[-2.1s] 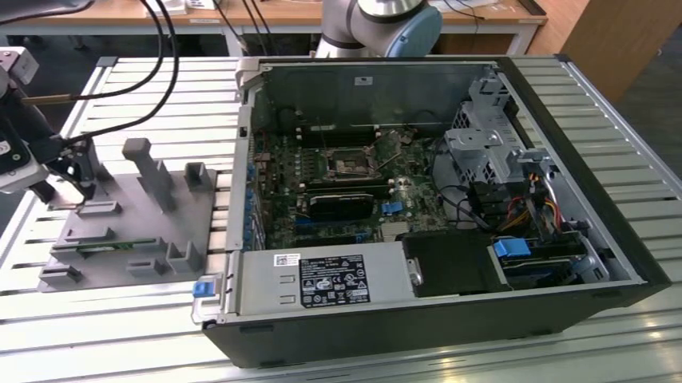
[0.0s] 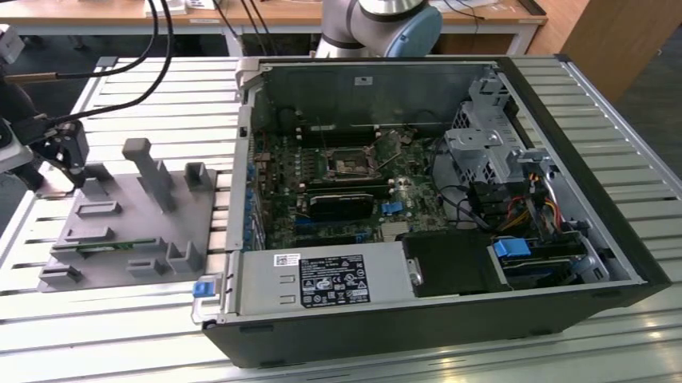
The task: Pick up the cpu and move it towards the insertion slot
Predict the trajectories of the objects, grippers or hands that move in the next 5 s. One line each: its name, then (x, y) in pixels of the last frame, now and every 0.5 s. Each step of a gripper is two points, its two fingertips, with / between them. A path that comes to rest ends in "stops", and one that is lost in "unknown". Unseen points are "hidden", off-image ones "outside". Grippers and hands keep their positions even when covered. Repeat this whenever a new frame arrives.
square silver CPU: (54, 184) (52, 181) (50, 178) (48, 174) (45, 171) (42, 168) (39, 165) (36, 162) stops
gripper: (77, 181)/(40, 184) (75, 179)/(38, 181) (73, 176)/(35, 179) (70, 173)/(32, 175) (67, 169)/(29, 172) (64, 166)/(26, 168) (62, 162)/(23, 165) (59, 159)/(20, 161) stops

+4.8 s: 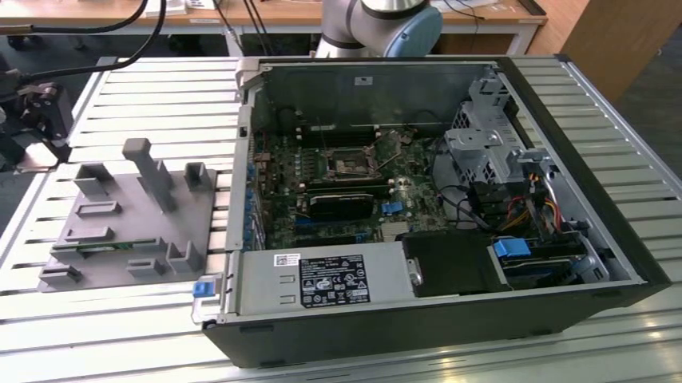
square silver CPU: (38, 157) (37, 155) (33, 150) (28, 144) (29, 142) (30, 140) (30, 137) (25, 131) (21, 126) stops
gripper: (62, 156)/(22, 158) (62, 154)/(22, 157) (57, 148)/(16, 151) (52, 142)/(11, 144) (53, 140)/(11, 142) (57, 139)/(15, 141) (55, 135)/(13, 137) (51, 129)/(7, 132) (46, 124)/(2, 126) stops

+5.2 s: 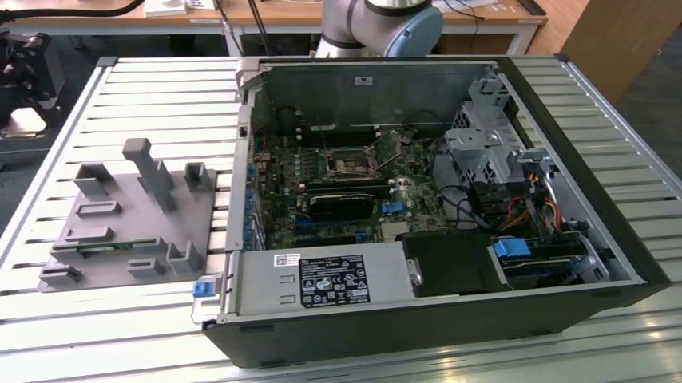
square silver CPU: (24, 122) (28, 121) (30, 119) (31, 118) (35, 117) (39, 117) (43, 117) (47, 117) (51, 117) (56, 117) (62, 117)
gripper: (51, 121)/(7, 123) (58, 121)/(14, 123) (56, 117)/(11, 118) (59, 116)/(14, 118) (62, 116)/(18, 118) (65, 116)/(21, 118) (69, 116)/(25, 118) (73, 116)/(29, 117) (77, 116)/(33, 117) (82, 115)/(38, 117) (86, 115)/(43, 117)

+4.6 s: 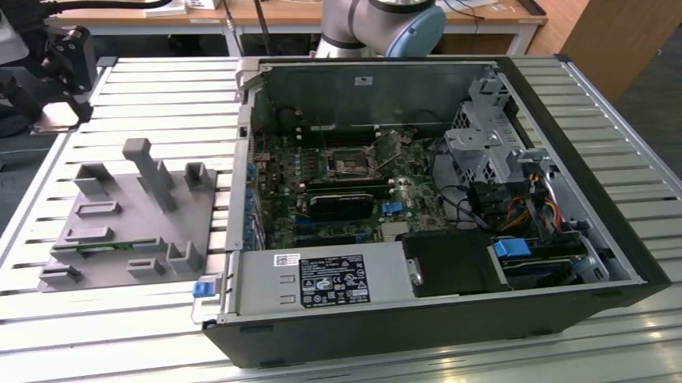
square silver CPU: (56, 117) (63, 117) (70, 116) (77, 116) (84, 116) (93, 115) (102, 115) (110, 115) (118, 115) (125, 115) (131, 115)
gripper: (83, 115)/(39, 117) (87, 115)/(44, 117) (94, 115)/(50, 117) (101, 115)/(58, 117) (108, 115)/(65, 116) (123, 114)/(80, 116) (129, 114)/(86, 116) (135, 114)/(93, 115) (143, 113)/(101, 115) (150, 113)/(109, 115) (157, 113)/(115, 115)

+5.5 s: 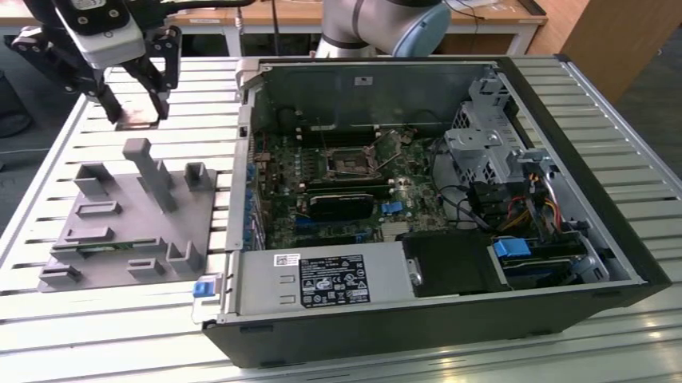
square silver CPU: (137, 115) (143, 115) (148, 114) (153, 114) (158, 114) (163, 114) (167, 114) (173, 113) (178, 112) (182, 111) (187, 110)
gripper: (162, 113)/(120, 115) (167, 113)/(125, 114) (172, 113)/(130, 114) (176, 112)/(135, 114) (181, 112)/(140, 114) (186, 112)/(145, 113) (191, 111)/(150, 113) (196, 111)/(155, 113) (201, 111)/(160, 112) (205, 110)/(165, 111) (210, 108)/(170, 110)

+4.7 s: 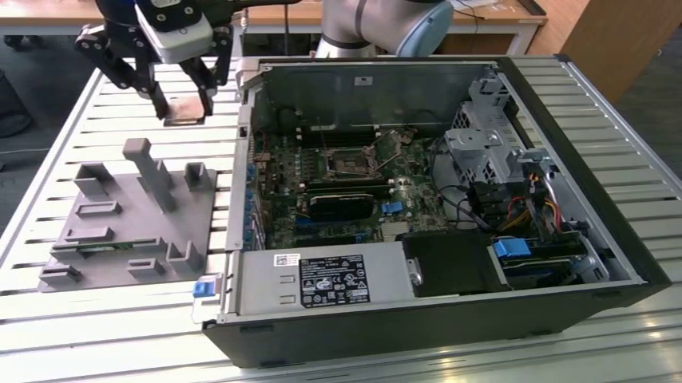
square silver CPU: (184, 111) (189, 109) (194, 108) (200, 107) (206, 105) (212, 104) (217, 102) (222, 101) (228, 100) (233, 99) (237, 98)
gripper: (207, 109)/(167, 111) (212, 108)/(172, 110) (217, 107)/(178, 108) (223, 105)/(184, 107) (229, 104)/(190, 105) (234, 102)/(195, 104) (239, 101)/(200, 103) (244, 100)/(206, 102) (249, 99)/(211, 101) (254, 98)/(216, 99) (259, 97)/(222, 98)

